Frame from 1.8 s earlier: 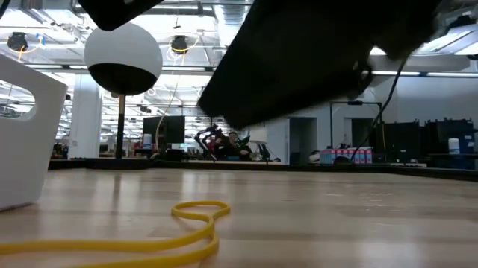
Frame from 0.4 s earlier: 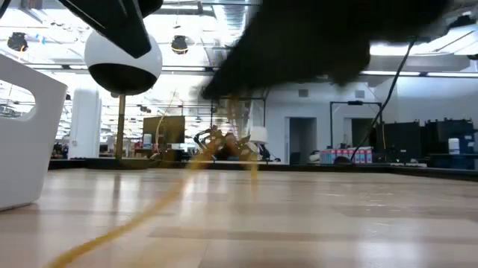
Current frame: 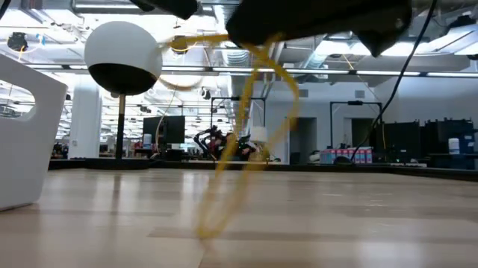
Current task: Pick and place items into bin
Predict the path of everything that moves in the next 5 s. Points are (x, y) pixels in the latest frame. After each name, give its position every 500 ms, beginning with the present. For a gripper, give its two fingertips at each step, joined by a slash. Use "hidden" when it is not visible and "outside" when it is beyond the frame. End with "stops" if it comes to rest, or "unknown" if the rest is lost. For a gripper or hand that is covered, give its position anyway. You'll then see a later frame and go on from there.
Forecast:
yellow cord loop: (233, 112) (228, 93) (213, 86) hidden hidden hidden hidden hidden hidden hidden hidden
robot's left gripper: (196, 10)/outside (204, 29)/(183, 4) (206, 27)/(204, 24) (53, 55)/(53, 55) outside outside outside outside outside outside outside
robot's right gripper: (231, 40)/(231, 40) (215, 14)/(215, 14) (199, 13)/(202, 16) (223, 51)/(240, 68) (315, 136)/(318, 154) outside outside outside outside outside (316, 32)/(317, 34)

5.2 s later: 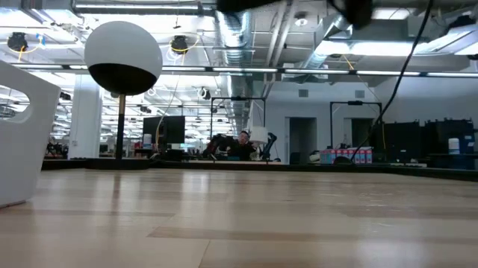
dark green cord loop: hidden (151, 24) (176, 14) (112, 27) (61, 25) (31, 31) hidden hidden hidden hidden hidden
robot's right gripper: (229, 10)/(229, 11) outside outside outside outside outside/(207, 5) outside/(203, 7) outside outside outside outside

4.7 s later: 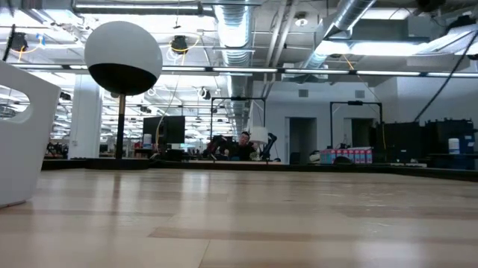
robot's left gripper: outside outside outside outside (85, 3)/outside (93, 42)/(78, 31) stops

